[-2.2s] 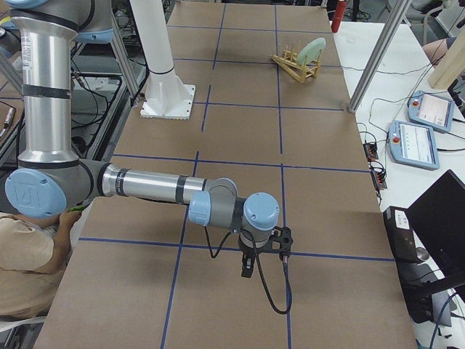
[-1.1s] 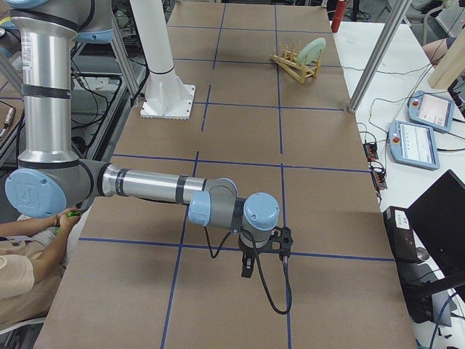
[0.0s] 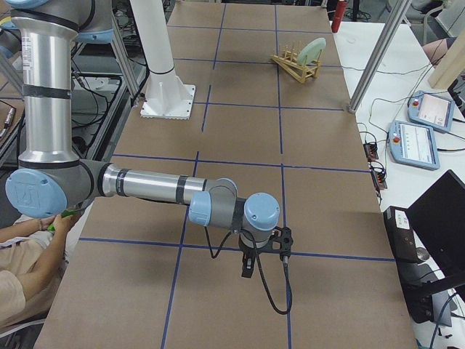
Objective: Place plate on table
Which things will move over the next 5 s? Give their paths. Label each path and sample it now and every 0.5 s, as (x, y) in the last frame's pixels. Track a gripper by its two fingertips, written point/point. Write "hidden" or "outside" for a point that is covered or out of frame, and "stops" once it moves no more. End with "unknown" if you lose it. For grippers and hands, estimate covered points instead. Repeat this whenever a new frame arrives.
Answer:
pale green plate: (311, 52) (311, 52) (311, 52) (311, 52) (311, 52) (311, 52) (309, 46) (307, 35) (295, 35) (270, 53) (244, 71)
right gripper: outside (303, 31)/(312, 25) (306, 32)/(315, 27) (310, 35)/(319, 31) (315, 38)/(323, 36) (316, 40)/(323, 38) (315, 34)/(321, 33) (313, 22)/(317, 23) (302, 25)/(305, 26) (278, 51)/(281, 51) (254, 77)/(256, 76)

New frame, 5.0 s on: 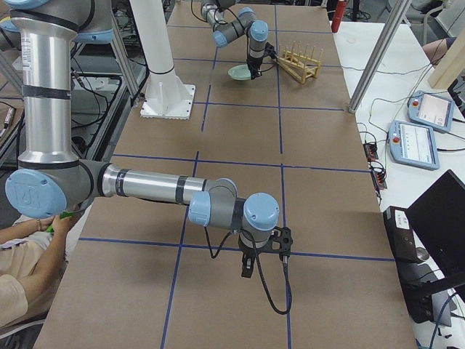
right gripper: (252, 79)/(255, 77) (251, 81)/(255, 80) (251, 84)/(254, 83) (254, 80)/(258, 78) (269, 57)/(271, 55) (283, 34)/(285, 32) outside outside outside outside outside

